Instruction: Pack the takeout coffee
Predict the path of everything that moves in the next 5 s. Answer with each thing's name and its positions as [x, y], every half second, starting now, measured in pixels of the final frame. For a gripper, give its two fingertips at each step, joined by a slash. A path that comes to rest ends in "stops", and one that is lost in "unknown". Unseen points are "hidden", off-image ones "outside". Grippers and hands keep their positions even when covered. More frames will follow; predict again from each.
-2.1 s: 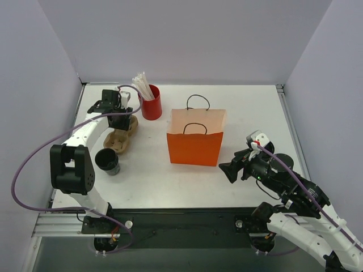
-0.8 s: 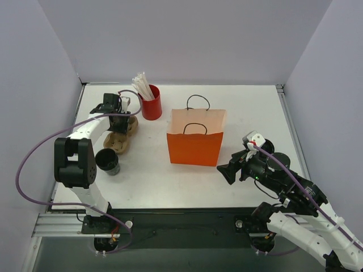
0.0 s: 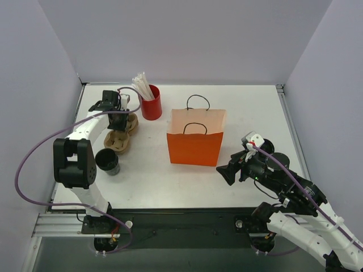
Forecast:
brown pulp cup carrier: [121, 132] [119, 123] [147, 102] [164, 101] [178, 107] [192, 112] [197, 110] [200, 110] [201, 116] [199, 120] [196, 122]
robot's left gripper: [118, 129]/[125, 130] [116, 122]/[123, 123] [144, 96]/[152, 100] [166, 97]/[172, 105] [181, 99]/[185, 108] [190, 106]/[193, 115] [193, 108]/[196, 117] [197, 105]/[200, 114] [201, 111]/[204, 120] [196, 115]/[200, 124] [194, 119]/[198, 127]
robot's right gripper: [217, 167]/[229, 157] [217, 167]/[229, 157] [229, 150]/[244, 149] [227, 146]/[242, 147] [227, 141]/[240, 143] [231, 132]/[245, 137] [239, 126]/[252, 130] [226, 124]/[239, 129] [233, 123]/[246, 130] [231, 124]/[243, 130] [231, 120]/[245, 126]

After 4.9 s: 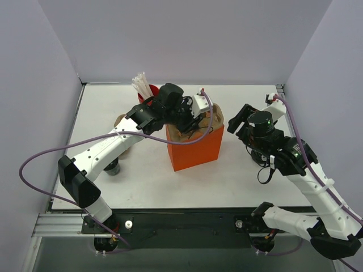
brown pulp cup carrier: [196, 122] [194, 123] [191, 125] [189, 126] [186, 127] [184, 127] [182, 128] [180, 128] [180, 128] stops
orange paper bag: [195, 141] [193, 140] [190, 141] [187, 141] [185, 141] [183, 141] [180, 141] [179, 142] [178, 142] [177, 142] [176, 144]
robot's left gripper: [195, 119]/[198, 127] [194, 117]/[198, 125] [191, 119]/[195, 126] [186, 121]/[192, 128] [183, 120]/[189, 127] [180, 121]/[186, 128] [178, 121]/[184, 128] [176, 122]/[182, 128] [176, 122]/[182, 128] [173, 123]/[180, 129] [172, 124]/[179, 130]
robot's right gripper: [232, 122]/[245, 128] [233, 112]/[244, 116] [227, 110]/[237, 115] [217, 110]/[225, 114] [214, 110]/[222, 112] [210, 109]/[218, 110] [209, 112]/[216, 112] [204, 114]/[209, 114] [204, 115]/[205, 115] [204, 116]/[207, 116] [207, 116]/[208, 116]

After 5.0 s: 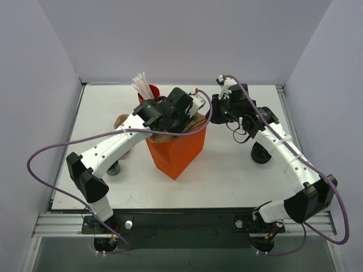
brown pulp cup carrier: [177, 128] [177, 132] [177, 138] [179, 141] [179, 144] [180, 146] [180, 147] [180, 148] [180, 151] [180, 151] hidden
orange paper bag: [176, 144] [175, 145] [176, 147] [177, 148] [178, 149] [179, 148] [180, 146] [179, 144] [179, 142] [179, 142] [188, 140]
robot's left gripper: [172, 124]/[179, 130] [172, 129]/[179, 135] [175, 135]/[181, 141] [175, 138]/[182, 144] [177, 143]/[183, 148] [174, 138]/[186, 148] [182, 126]/[197, 136] [187, 122]/[203, 133] [156, 111]/[179, 117] [136, 126]/[158, 128] [138, 131]/[157, 131]
robot's right gripper: [207, 116]/[208, 116] [203, 122]/[203, 122] [209, 127]/[209, 127] [210, 129]/[210, 129] [212, 130]/[212, 130] [213, 130]/[213, 130] [216, 132]/[216, 132] [216, 126]/[218, 127] [205, 116]/[212, 115] [196, 117]/[201, 116] [211, 125]/[211, 125]

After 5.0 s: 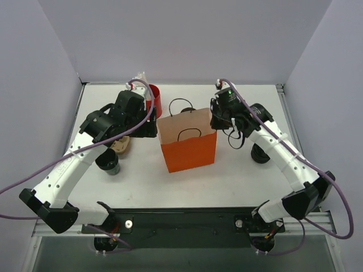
orange paper bag: [188, 140] [189, 143] [190, 144] [187, 140] [189, 138] [189, 140] [190, 143] [186, 144] [181, 145] [171, 147] [166, 147]
robot's left gripper: [138, 131]/[157, 131] [146, 128]/[162, 130] [154, 132]/[167, 134] [165, 124]/[165, 124] [164, 125]/[164, 125] [164, 131]/[164, 131] [161, 124]/[172, 126] [155, 123]/[168, 125] [160, 128]/[161, 128] [144, 135]/[144, 135] [134, 139]/[134, 139]
robot's right gripper: [211, 125]/[211, 125] [213, 128]/[213, 128] [214, 131]/[214, 131] [214, 130]/[214, 130] [216, 130]/[216, 130] [219, 133]/[219, 133] [221, 127]/[227, 128] [227, 124]/[235, 126] [225, 121]/[233, 122] [215, 99]/[231, 102] [192, 106]/[207, 106]

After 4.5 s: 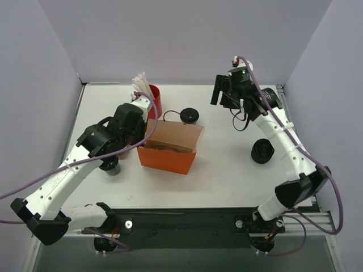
brown pulp cup carrier: [168, 154] [164, 154] [162, 154] [162, 154] [161, 154] [159, 155] hidden hidden hidden hidden [160, 155]
orange paper bag: [170, 147] [166, 147] [163, 149] [163, 150] [162, 151] [158, 151] [151, 151] [152, 151] [152, 151] [154, 151] [165, 148]
black lidded coffee cup: [189, 119] [189, 119] [189, 119] [189, 119] [189, 119] [188, 120] [189, 120] [189, 120] [190, 120] [193, 121] [209, 127]
robot's left gripper: [142, 136]/[142, 136] [134, 139]/[134, 139] [136, 140]/[136, 140] [136, 139]/[136, 139] [136, 138]/[136, 138] [129, 139]/[129, 139] [123, 142]/[123, 142] [124, 141]/[124, 141] [124, 140]/[124, 140] [125, 140]/[125, 140] [144, 131]/[144, 131]
robot's right gripper: [213, 99]/[230, 102] [191, 106]/[206, 106] [183, 108]/[198, 107] [183, 111]/[196, 109] [186, 112]/[197, 110] [184, 111]/[197, 110] [182, 111]/[197, 109] [181, 112]/[195, 109] [181, 113]/[196, 110] [182, 114]/[195, 111] [206, 122]/[219, 119]

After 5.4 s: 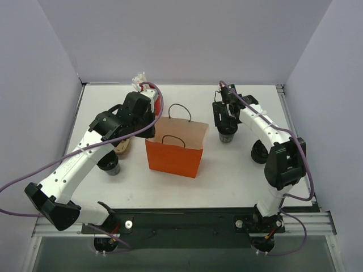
brown pulp cup carrier: hidden hidden hidden [181, 149] [183, 148] [186, 143] [190, 146] [192, 149] hidden hidden hidden
orange paper bag: [176, 147] [173, 148] [176, 146] [182, 142] [185, 142] [187, 138] [189, 143] [191, 146] [191, 146] [192, 145] [196, 145]
black lidded coffee cup: [227, 131] [228, 125] [224, 110] [211, 91] [192, 96] [192, 132] hidden hidden hidden hidden hidden
robot's left gripper: [151, 131]/[155, 132] [140, 128]/[150, 129] [148, 130]/[148, 130] [161, 118]/[161, 118] [164, 120]/[164, 120] [168, 118]/[168, 118] [170, 130]/[170, 130] [163, 133]/[170, 137] [165, 141]/[167, 141] [171, 131]/[171, 131] [166, 141]/[171, 145]
robot's right gripper: [220, 125]/[234, 123] [221, 120]/[235, 118] [229, 104]/[245, 102] [212, 92]/[227, 81] [194, 103]/[206, 88] [190, 139]/[198, 123] [190, 152]/[196, 137] [189, 150]/[195, 134] [190, 152]/[195, 137] [192, 148]/[197, 132] [194, 155]/[198, 140]

